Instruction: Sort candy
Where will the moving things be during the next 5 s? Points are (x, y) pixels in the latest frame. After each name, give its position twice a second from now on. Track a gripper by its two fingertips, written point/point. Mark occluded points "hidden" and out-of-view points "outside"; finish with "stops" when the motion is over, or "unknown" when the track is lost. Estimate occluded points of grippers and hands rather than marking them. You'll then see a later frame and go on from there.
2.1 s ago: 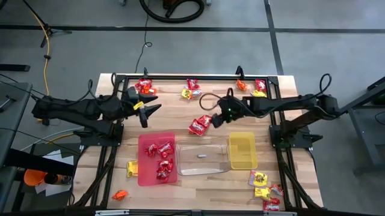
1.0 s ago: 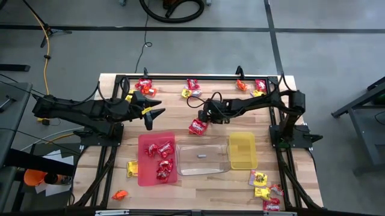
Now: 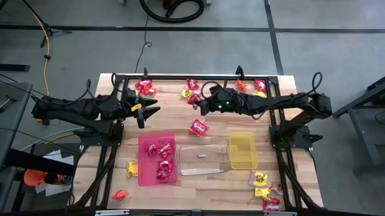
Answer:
red candy packet: (194, 101) (175, 130) (158, 142) (158, 143) (158, 143) (158, 144) (158, 145) (158, 146) (157, 150) (155, 155) (155, 156)
robot's left gripper: (158, 102)/(160, 108) (157, 101)/(160, 107) (157, 101)/(160, 107) (157, 101)/(160, 106) (157, 100)/(160, 105) (157, 99)/(160, 104) (158, 102)/(160, 108) (161, 133)/(162, 139) (156, 153)/(157, 159) (154, 142)/(155, 148) (159, 112)/(160, 118)
robot's right gripper: (195, 103)/(195, 103) (176, 136)/(176, 136) (160, 144)/(160, 144) (162, 149)/(162, 143) (161, 154)/(161, 143) (164, 155)/(164, 146) (161, 156)/(160, 147) (161, 156)/(160, 146) (160, 153)/(159, 143) (160, 146)/(159, 137) (180, 131)/(180, 120)

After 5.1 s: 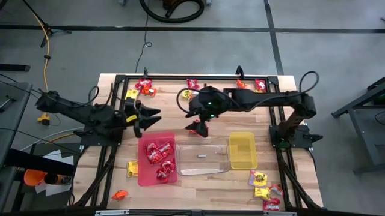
red candy packet: (260, 85) (260, 85) hidden (260, 85) (261, 85) (261, 86) (255, 88) (222, 101) (193, 114) (178, 125) (163, 135)
robot's left gripper: (161, 111)/(162, 117) (165, 102)/(167, 108) (165, 92)/(168, 95) (168, 98)/(170, 103) (168, 103)/(170, 109) (167, 102)/(169, 107) (166, 100)/(168, 105) (164, 94)/(166, 100) (165, 98)/(166, 102) stops
robot's right gripper: (186, 128)/(186, 118) (210, 127)/(212, 117) (229, 101)/(237, 96) (249, 83)/(259, 83) (253, 83)/(263, 83) (255, 84)/(261, 84) (258, 82)/(258, 82) (228, 77)/(228, 77) (189, 124)/(189, 124) (171, 143)/(171, 143) (159, 144)/(159, 144)

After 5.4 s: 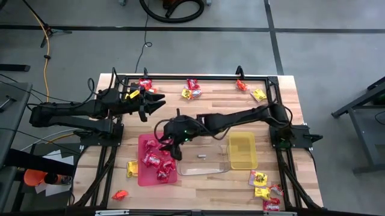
red candy packet: (145, 83) (145, 83) (145, 83) (145, 83) (145, 83) (148, 81) (156, 84) (155, 124) (152, 146) (154, 150) (155, 150)
robot's left gripper: (165, 96)/(166, 102) (166, 97)/(166, 103) (146, 75)/(153, 76) (141, 83)/(147, 84) (141, 86)/(147, 86) (144, 78)/(144, 78) (154, 84)/(154, 84) (147, 131)/(147, 131) (149, 147)/(149, 147) (147, 145)/(149, 150) (147, 121)/(151, 127)
robot's right gripper: (160, 148)/(160, 140) (193, 130)/(195, 121) (211, 133)/(215, 127) (210, 135)/(214, 130) (210, 133)/(214, 128) (210, 132)/(214, 128) (210, 131)/(214, 126) (210, 134)/(214, 129) (210, 133)/(214, 128) (210, 135)/(214, 130) (202, 123)/(206, 118)

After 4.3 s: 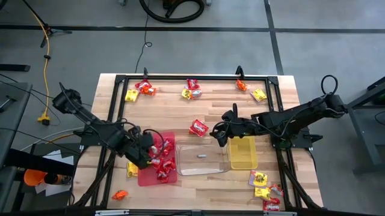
red candy packet: (271, 205) (271, 205) (271, 205) (271, 205) (271, 205) hidden hidden hidden (223, 170) (192, 152) (165, 151)
robot's left gripper: (149, 147)/(150, 149) (149, 132)/(151, 138) (148, 119)/(151, 125) (156, 128)/(160, 134) (157, 127)/(160, 133) (158, 128)/(161, 134) (158, 128)/(161, 134) (158, 127)/(161, 133) (158, 127)/(161, 133) (158, 127)/(161, 133) (158, 121)/(162, 127)
robot's right gripper: (210, 134)/(214, 129) (205, 125)/(209, 121) (217, 140)/(220, 133) (253, 181)/(257, 173) (275, 195)/(280, 188) (275, 209)/(279, 201) (274, 206)/(277, 202) (286, 208)/(286, 207) (238, 180)/(238, 180) (190, 152)/(190, 152) (162, 152)/(162, 152)

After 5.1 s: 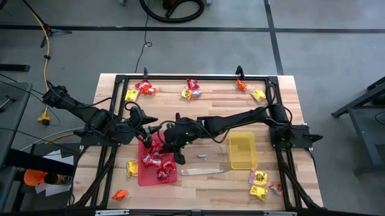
red candy packet: hidden hidden (199, 127) (199, 127) (199, 127) (198, 127) (194, 127) (193, 125) (174, 130) (163, 142) (166, 152)
robot's left gripper: (158, 120)/(162, 126) (155, 115)/(159, 121) (152, 110)/(156, 116) (154, 109)/(158, 115) (155, 110)/(159, 116) (155, 110)/(159, 116) (155, 110)/(159, 116) (154, 108)/(159, 114) stops
robot's right gripper: (160, 152)/(160, 152) (161, 151)/(160, 145) (172, 144)/(171, 134) (207, 136)/(208, 125) (206, 127)/(212, 122) (203, 130)/(210, 128) (198, 131)/(201, 129) (194, 124)/(195, 124) (179, 126)/(179, 126) (160, 148)/(160, 148) (161, 150)/(162, 144)

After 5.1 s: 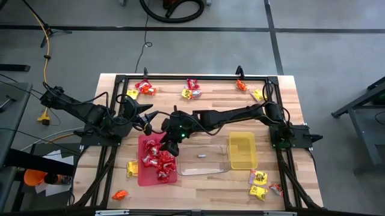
robot's left gripper: (153, 105)/(158, 111) (156, 112)/(160, 118) (167, 104)/(171, 108) (166, 84)/(172, 85) (140, 78)/(146, 79) (139, 85)/(145, 86) (140, 86)/(145, 87) (144, 84)/(144, 84) (142, 76)/(142, 76) (141, 82)/(145, 83) (142, 86)/(149, 86)
robot's right gripper: (160, 150)/(161, 143) (187, 134)/(189, 125) (210, 116)/(211, 108) (227, 109)/(230, 103) (225, 110)/(228, 106) (221, 105)/(225, 101) stops

